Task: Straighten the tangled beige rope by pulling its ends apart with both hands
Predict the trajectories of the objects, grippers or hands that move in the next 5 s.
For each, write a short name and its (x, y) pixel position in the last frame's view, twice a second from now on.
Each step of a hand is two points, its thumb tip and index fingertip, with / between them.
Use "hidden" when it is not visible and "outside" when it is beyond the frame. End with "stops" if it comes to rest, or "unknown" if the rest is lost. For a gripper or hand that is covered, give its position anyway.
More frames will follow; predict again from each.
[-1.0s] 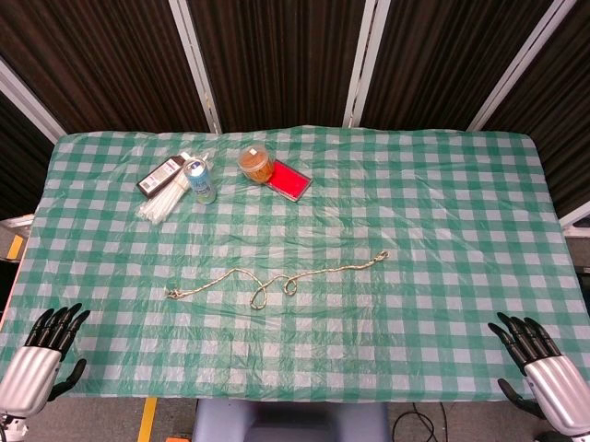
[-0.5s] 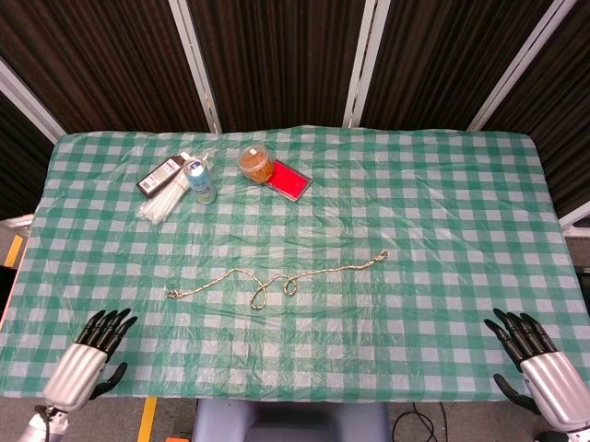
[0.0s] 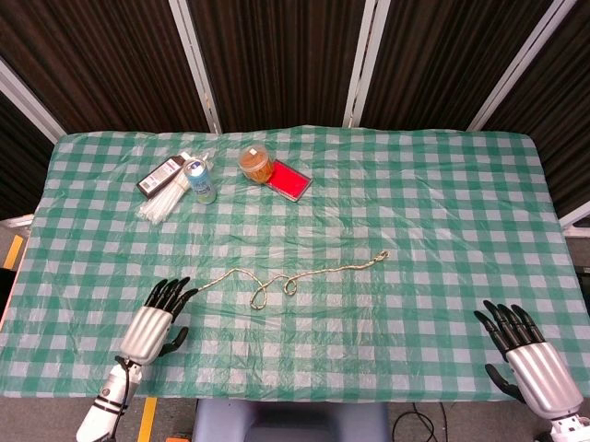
left robot hand: (185, 328)/(197, 290) (187, 301)/(193, 286) (186, 298)/(190, 289) (184, 296)/(186, 290) (184, 297)/(185, 292) (180, 300)/(181, 294) (171, 296)/(172, 291) (169, 294)/(170, 289) stops
right robot hand: (487, 365)/(475, 311) (477, 356)/(463, 305) (475, 355)/(461, 303) (474, 355)/(459, 303) (470, 353)/(453, 302) (430, 314)/(409, 274) (385, 267)/(377, 252) (373, 262)/(367, 250) (366, 261)/(361, 251) stops

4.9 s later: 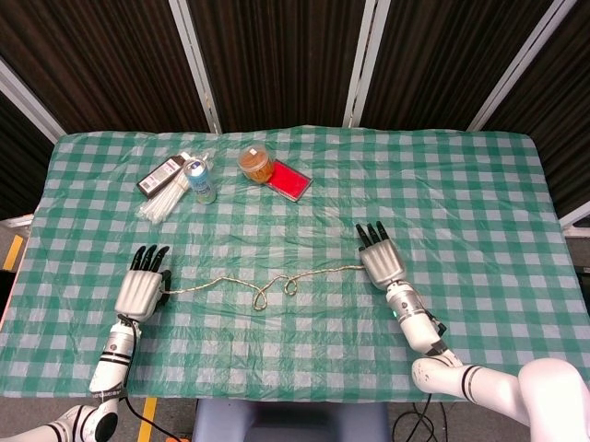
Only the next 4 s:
beige rope: (272, 280) (272, 280) (274, 278) (280, 276) (292, 277) (301, 280) (308, 278) (313, 275) (313, 275)
left robot hand: (167, 293)/(168, 287) (166, 292)/(167, 287) (161, 291)/(162, 285) (143, 285)/(144, 279) (134, 287)/(135, 282) (140, 292)/(141, 287) (151, 296)/(155, 284) (138, 298)/(147, 256) (100, 318)/(100, 270)
right robot hand: (365, 261)/(361, 253) (366, 260)/(363, 253) (375, 257)/(373, 249) (409, 247)/(406, 238) (447, 248)/(443, 239) (462, 256)/(459, 247) (459, 263)/(455, 254) (470, 271)/(458, 238) (490, 296)/(480, 246)

